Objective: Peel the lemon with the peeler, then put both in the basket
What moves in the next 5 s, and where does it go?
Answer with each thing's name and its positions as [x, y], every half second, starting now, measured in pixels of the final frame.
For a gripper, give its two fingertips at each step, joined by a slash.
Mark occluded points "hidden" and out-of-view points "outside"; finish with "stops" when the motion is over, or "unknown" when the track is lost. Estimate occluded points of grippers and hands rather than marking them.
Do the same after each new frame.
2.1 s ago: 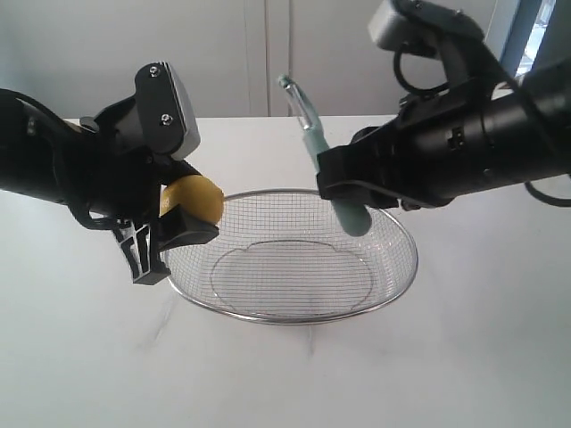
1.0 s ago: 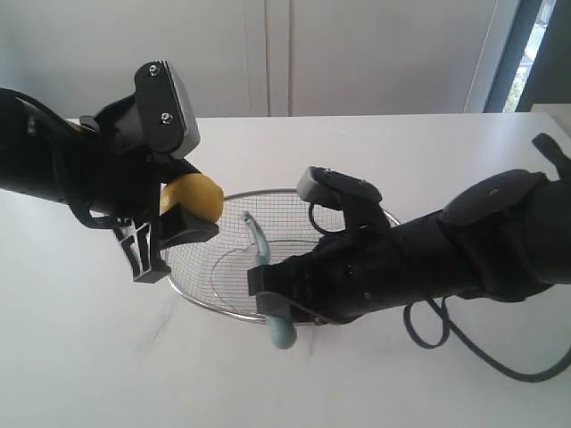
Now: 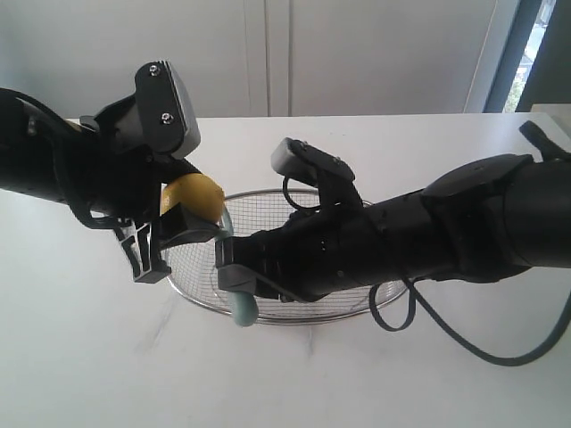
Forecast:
teal peeler: [231, 260] [231, 249] [236, 235] [248, 214] [290, 203] [368, 221] [302, 253] [237, 262] [240, 249] [250, 227] [291, 185]
robot's right gripper: [217, 281]/[239, 283] [217, 273]/[239, 275] [221, 268]/[243, 269] [230, 243]/[253, 243] [280, 214]/[304, 211] [359, 249]/[384, 246] [275, 289]/[298, 285] [228, 289]/[252, 282] [228, 273]/[254, 267] [239, 257]/[265, 252] [272, 222]/[301, 216]

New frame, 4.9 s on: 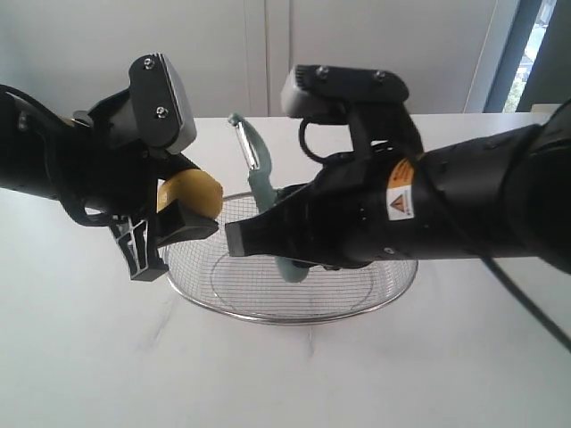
teal peeler: [269, 199] [353, 173] [338, 217] [261, 249] [231, 259] [219, 261] [223, 257] [229, 251] [236, 240] [240, 232] [243, 224]
robot's right gripper: [259, 232]/[286, 227] [422, 171]/[453, 165] [333, 265]/[356, 263] [254, 273]/[275, 271] [207, 286]/[227, 287] [210, 283]/[230, 283] [215, 275]/[235, 275] [218, 279]/[238, 278] [227, 263]/[248, 262] [229, 261]/[250, 260] [230, 258]/[252, 257]

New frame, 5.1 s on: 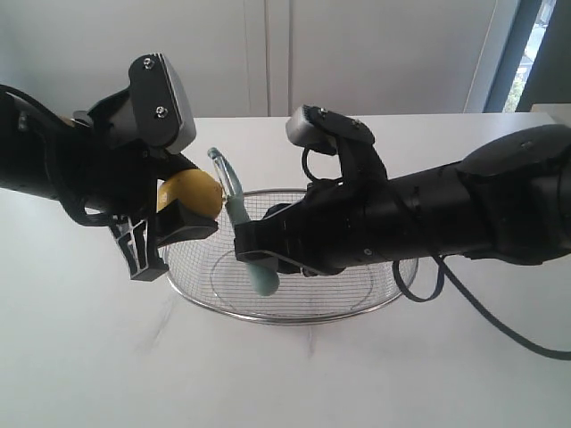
yellow lemon: [190, 196] [190, 196] [190, 196] [190, 196] [190, 196] [190, 196] [190, 196] [190, 196] [192, 196] [207, 199] [245, 209]
teal peeler: [244, 223] [279, 149] [401, 169] [357, 213] [344, 232] [339, 246] [334, 259] [324, 270] [316, 272] stops
robot's left gripper: [193, 178]/[214, 231] [193, 178]/[214, 231] [193, 178]/[214, 231] [193, 178]/[214, 231] [193, 178]/[214, 231] [193, 178]/[214, 231] [193, 178]/[214, 231] [193, 178]/[214, 231] [193, 178]/[214, 231] [204, 181]/[231, 228] [238, 201]/[269, 234]
robot's right gripper: [234, 251]/[255, 250] [274, 179]/[297, 178] [396, 202]/[421, 196] [353, 238]/[374, 232] [341, 257]/[360, 250] [333, 279]/[351, 271] [327, 286]/[345, 277] [322, 290]/[350, 275] [328, 212]/[359, 197] [501, 194]/[501, 194] outside

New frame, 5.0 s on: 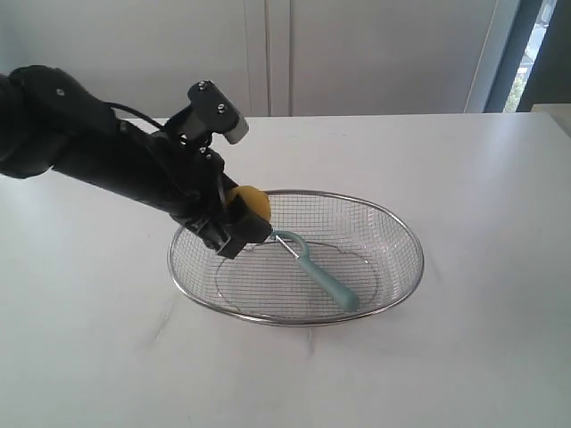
yellow lemon: [245, 209] [250, 252] [253, 263] [255, 268] [258, 272] stops
robot's left gripper: [238, 201]/[269, 234] [247, 242]/[276, 276] [248, 250]/[276, 284] [244, 253]/[274, 292] [248, 188]/[276, 218] [209, 144]/[211, 146] outside outside outside outside outside

